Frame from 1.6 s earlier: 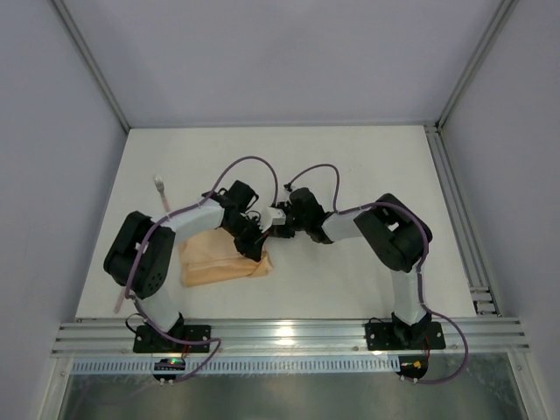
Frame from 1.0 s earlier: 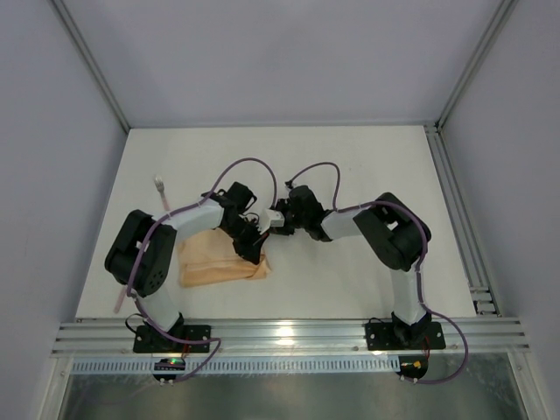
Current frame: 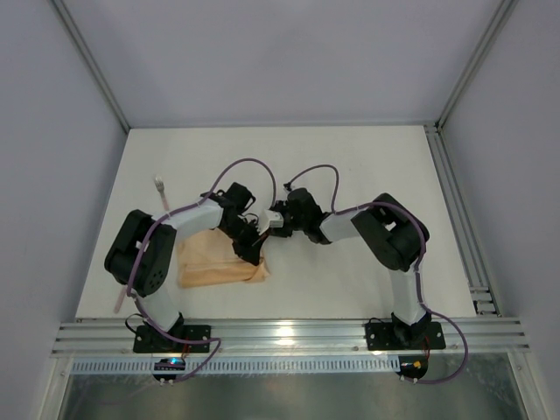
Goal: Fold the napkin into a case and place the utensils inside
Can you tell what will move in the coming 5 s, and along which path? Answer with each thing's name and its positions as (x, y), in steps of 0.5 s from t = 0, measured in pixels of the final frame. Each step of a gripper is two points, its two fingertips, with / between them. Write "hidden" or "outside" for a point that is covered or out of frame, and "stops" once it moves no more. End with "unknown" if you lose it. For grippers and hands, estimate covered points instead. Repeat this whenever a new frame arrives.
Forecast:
peach cloth napkin: (222, 256) (221, 258) (219, 259) (218, 257) (216, 257) (214, 256) stops
robot's left gripper: (258, 264)/(258, 264) (256, 267)/(256, 267) (255, 267)/(255, 267) (254, 263)/(254, 263) (252, 263)/(252, 263) (250, 259)/(250, 259) (247, 258)/(248, 258) (248, 257)/(248, 257) (243, 249)/(248, 255) (214, 210)/(226, 220) (220, 230)/(226, 236)
robot's right gripper: (259, 231)/(260, 232) (261, 234)/(263, 235) (262, 235)/(263, 235) (259, 239)/(263, 239) (250, 232)/(258, 232) (267, 237)/(273, 239) (260, 258)/(267, 257) (251, 261)/(254, 260) (255, 261)/(255, 261) stops

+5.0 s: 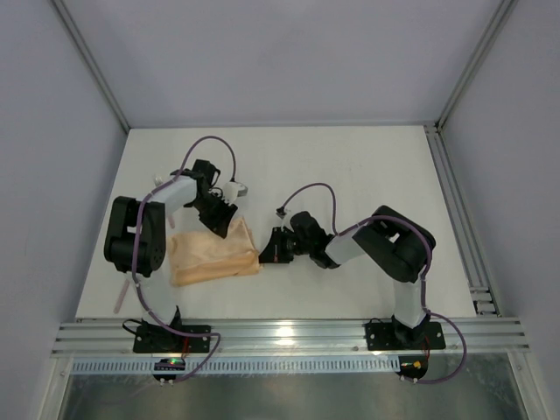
peach cloth napkin: (213, 253) (217, 252) (219, 252) (222, 254) (229, 258) (230, 260) (229, 259) stops
robot's left gripper: (221, 232)/(226, 237) (228, 234)/(229, 236) (229, 249)/(232, 255) (209, 222)/(222, 233) (197, 247)/(209, 258) (201, 254)/(210, 262) (197, 250)/(207, 258) (179, 245)/(191, 251) (190, 246)/(193, 247) (196, 245)/(197, 245) (182, 240)/(192, 243)
robot's right gripper: (258, 260)/(258, 260) (260, 259)/(260, 259) (261, 259)/(261, 259) (266, 260)/(266, 260) (273, 265)/(273, 265) (269, 264)/(269, 264) (267, 264)/(275, 263) (270, 261)/(270, 261) (268, 261)/(268, 261) (263, 261)/(266, 260) (273, 258)/(286, 255)

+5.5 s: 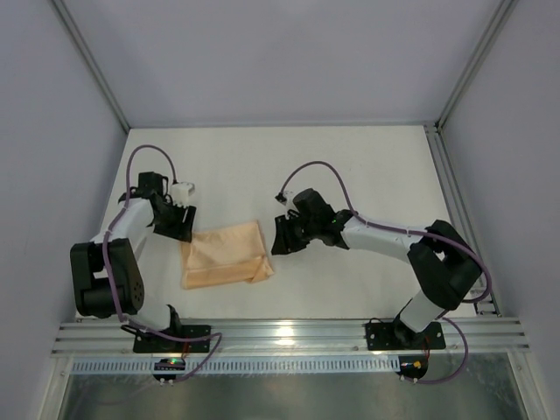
peach cloth napkin: (226, 257) (226, 257) (226, 257) (226, 257) (226, 257) (225, 260) (226, 266) (232, 268) (236, 267) stops
robot's left gripper: (176, 236)/(191, 240) (186, 238)/(194, 240) (192, 241)/(193, 242) (177, 237)/(190, 244) (182, 243)/(191, 246) (194, 247)/(194, 247) (203, 271)/(203, 271) (206, 292)/(206, 292) (208, 295)/(208, 295) (205, 291)/(205, 291) (204, 291)/(204, 291)
robot's right gripper: (273, 252)/(278, 250) (256, 264)/(256, 264) (258, 267)/(258, 267) (258, 266)/(258, 266) (258, 266)/(258, 266) (258, 266)/(258, 266) (258, 265)/(258, 265) (256, 264)/(256, 264) (256, 263)/(256, 263) (248, 232)/(254, 232) (233, 222)/(245, 221)

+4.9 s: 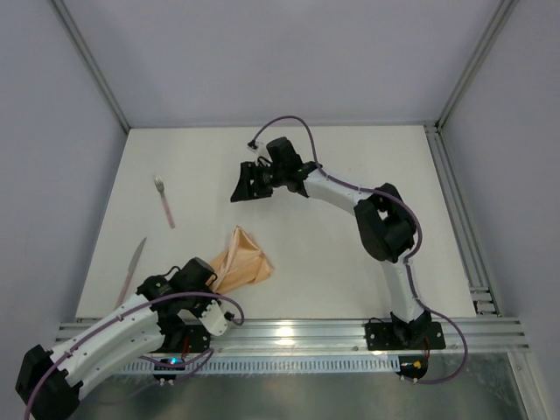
peach cloth napkin: (236, 267) (238, 270) (240, 276) (236, 273) (233, 271) (231, 270) (230, 271) (229, 272) (230, 275) stops
robot's left gripper: (204, 291)/(204, 291) (203, 291)/(202, 292) (198, 288)/(198, 288) (198, 280)/(197, 281) (201, 260)/(198, 277) (219, 254)/(220, 267) (239, 284)/(236, 297) (241, 282)/(237, 297) (238, 280)/(234, 294) (236, 279)/(232, 294) (237, 278)/(230, 297)
robot's right gripper: (232, 202)/(243, 201) (235, 239)/(243, 239) (247, 249)/(248, 249) (251, 247)/(251, 247) (250, 243)/(250, 243) (249, 242)/(249, 242) (248, 241)/(248, 241) (250, 245)/(250, 245) (247, 254)/(247, 254) (251, 268)/(251, 268) (254, 269)/(254, 269)

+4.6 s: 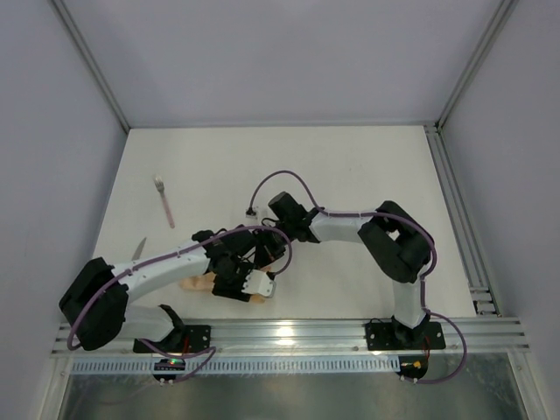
peach cloth napkin: (232, 279) (230, 278) (228, 277) (227, 277) (223, 280) (222, 284) (222, 284) (220, 287) (220, 291) stops
robot's left gripper: (236, 280)/(230, 297) (234, 269)/(231, 287) (186, 250)/(196, 263) (190, 249)/(195, 255) (189, 262)/(189, 262) (183, 245)/(196, 256) (188, 260)/(189, 261) (183, 269)/(183, 269) (180, 268)/(185, 273) (184, 253)/(194, 262) (181, 275)/(186, 280)
robot's right gripper: (254, 269)/(254, 269) (254, 268)/(254, 268) (255, 265)/(255, 265) (253, 259)/(253, 259) (244, 272)/(244, 272) (245, 280)/(245, 280) (244, 281)/(244, 281) (242, 289)/(242, 289) (240, 295)/(240, 295) (241, 294)/(241, 294) (244, 293)/(244, 293)

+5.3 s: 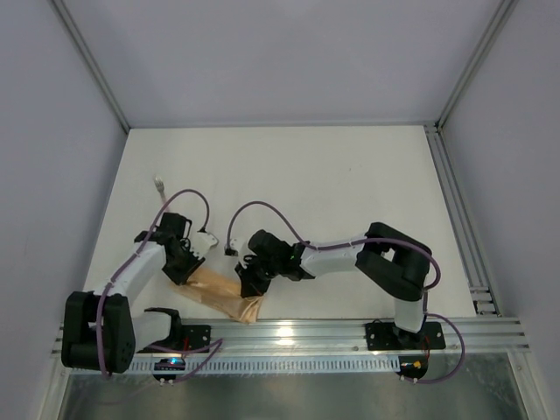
peach cloth napkin: (218, 294) (216, 290) (215, 287) (214, 285) (216, 283) (229, 263) (238, 252) (244, 249) (247, 246) stops
robot's left gripper: (179, 277)/(184, 282) (179, 274)/(183, 278) (180, 268)/(183, 272) (180, 266)/(184, 270) (182, 264)/(185, 268) (191, 241)/(199, 250) (208, 235)/(216, 246) (218, 231)/(227, 242) (220, 234)/(229, 246) stops
robot's right gripper: (242, 295)/(242, 295) (239, 298)/(242, 290) (234, 277)/(243, 267) (227, 275)/(234, 270) (226, 280)/(227, 280) (235, 267)/(235, 267) (253, 241)/(253, 241) (259, 240)/(267, 238) (259, 265)/(267, 258) (267, 258)/(270, 256) (269, 258)/(270, 257)

